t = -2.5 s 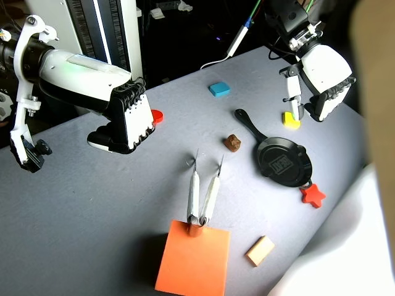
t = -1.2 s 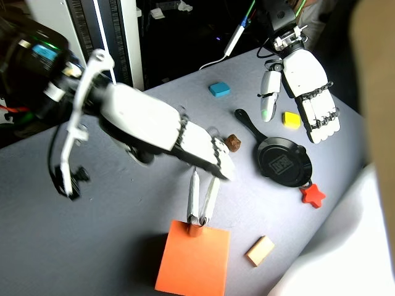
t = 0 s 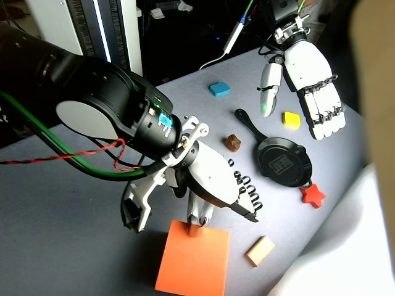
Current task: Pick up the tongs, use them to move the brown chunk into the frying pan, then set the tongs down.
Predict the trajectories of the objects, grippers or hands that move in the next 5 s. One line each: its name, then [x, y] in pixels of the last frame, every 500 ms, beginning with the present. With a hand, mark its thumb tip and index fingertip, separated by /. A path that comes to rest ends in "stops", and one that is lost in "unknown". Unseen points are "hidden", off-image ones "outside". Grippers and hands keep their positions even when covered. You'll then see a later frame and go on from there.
white-handled metal tongs: [203, 193] [203, 193] [203, 193] [201, 191] [206, 175] [205, 157] [205, 140] [207, 130] [214, 132] [217, 136] [213, 145]
orange box: [193, 260] [193, 260] [193, 260] [191, 260] [180, 263] stops
left robot hand: [180, 194]/[257, 211] [178, 199]/[253, 217] [177, 203]/[249, 223] [181, 201]/[224, 223] [187, 194]/[210, 214] [189, 176]/[208, 197] [190, 159]/[206, 180] [194, 148]/[207, 169] [200, 147]/[213, 169] [202, 149]/[214, 171] [197, 155]/[208, 175]
right robot hand: [265, 115]/[318, 138] [263, 114]/[316, 137] [261, 113]/[314, 136] [266, 113]/[319, 133] [267, 112]/[318, 131] [270, 112]/[322, 130] [272, 112]/[325, 129] [274, 112]/[328, 129] [275, 112]/[329, 128] stops

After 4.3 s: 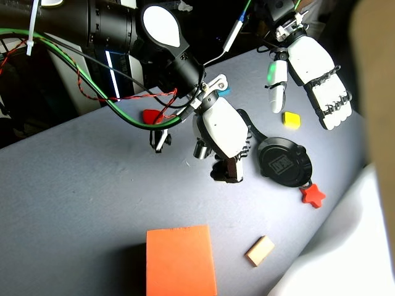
white-handled metal tongs: [218, 133] [215, 142] [211, 150] [209, 152] [210, 149] [207, 145] [208, 141] [239, 148] [262, 155] stops
brown chunk: hidden hidden hidden hidden [235, 146] [232, 143] [226, 139] hidden hidden hidden hidden
left robot hand: [204, 147]/[217, 169] [199, 153]/[211, 174] [194, 158]/[204, 176] [193, 159]/[200, 177] [193, 154]/[196, 169] [189, 148]/[191, 162] [189, 143]/[192, 158] [220, 151]/[223, 167] [246, 160]/[250, 176] [246, 160]/[250, 177] [243, 162]/[248, 182]
right robot hand: [276, 112]/[330, 128] [277, 112]/[332, 128] [278, 112]/[331, 128] [278, 112]/[331, 128] [278, 112]/[331, 128] [278, 112]/[331, 128] [278, 112]/[331, 128] [281, 112]/[334, 127] [285, 113]/[339, 127] stops

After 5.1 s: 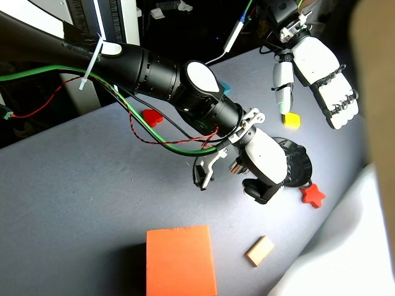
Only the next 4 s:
white-handled metal tongs: [261, 157] [262, 155] [260, 151] [257, 147] [213, 142] [192, 151] [185, 156] [180, 159] [178, 159]
left robot hand: [242, 162]/[248, 183] [244, 161]/[251, 184] [237, 154]/[250, 183] [231, 148]/[249, 183] [184, 144]/[205, 177] [164, 150]/[189, 184] [153, 158]/[196, 190] [149, 157]/[198, 189] [150, 149]/[197, 182]
right robot hand: [285, 113]/[337, 128] [285, 113]/[338, 128] [285, 113]/[337, 128] [285, 113]/[336, 128] [282, 113]/[334, 127] [281, 112]/[335, 126] [280, 112]/[333, 127] [277, 112]/[329, 128] [274, 111]/[323, 129]

